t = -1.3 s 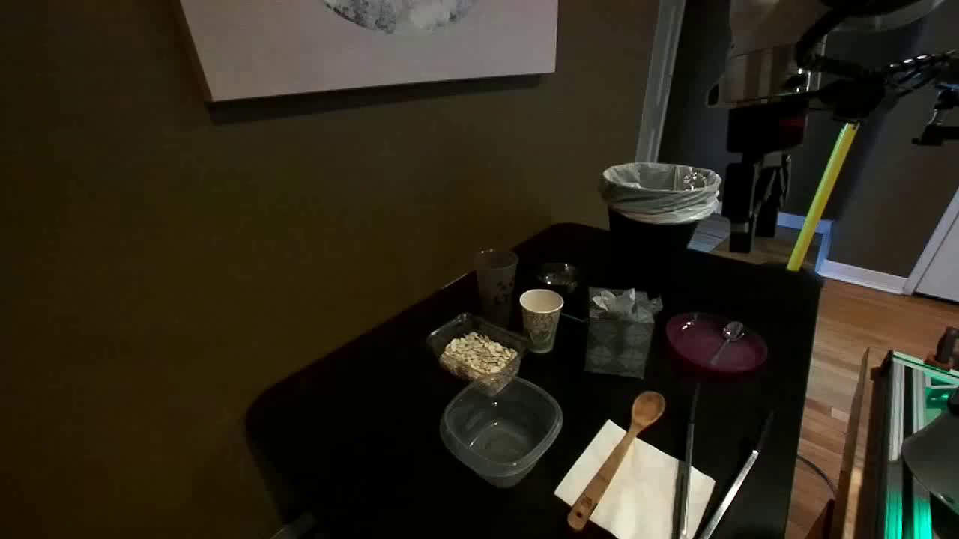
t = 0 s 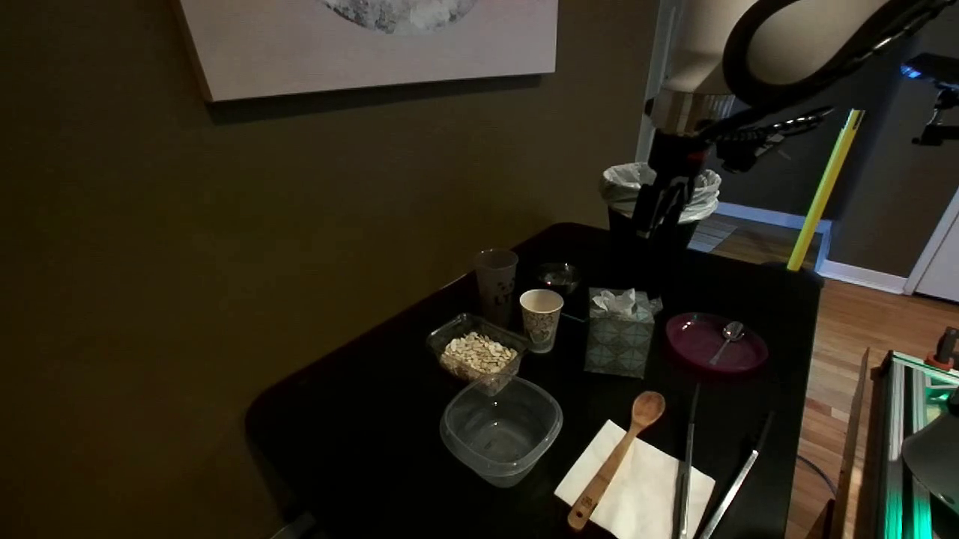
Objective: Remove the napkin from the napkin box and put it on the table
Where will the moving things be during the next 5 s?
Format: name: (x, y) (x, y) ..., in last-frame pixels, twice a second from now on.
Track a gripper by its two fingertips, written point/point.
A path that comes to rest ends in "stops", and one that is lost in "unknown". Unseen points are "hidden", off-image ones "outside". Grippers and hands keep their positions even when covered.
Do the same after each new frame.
white paper napkin: (617, 304) (617, 304) (617, 304) (617, 305) (617, 303) (619, 290) (626, 264) (635, 237) (659, 207) (657, 247) (650, 308)
gripper: (666, 232)/(642, 251) (645, 255)/(621, 274) (642, 282)/(621, 302) (631, 303)/(623, 311) (624, 304)/(623, 305) (624, 264)/(623, 264) (641, 227)/(640, 228) (652, 190)/(652, 190) (672, 160)/(671, 160) (679, 156)/(664, 159) (702, 154)/(667, 163)

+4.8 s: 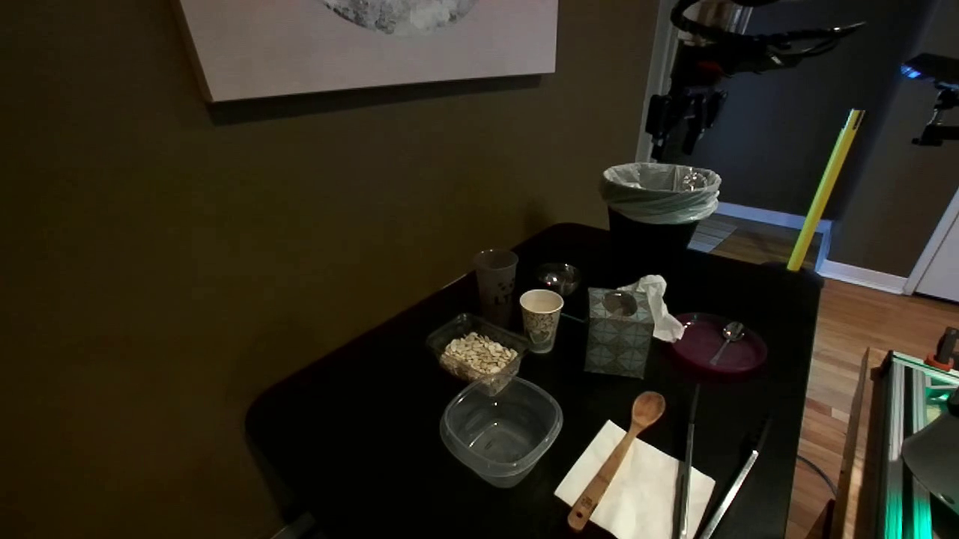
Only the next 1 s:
gripper: (687, 153)/(659, 159) (724, 149)/(688, 160) (738, 138)/(703, 150)

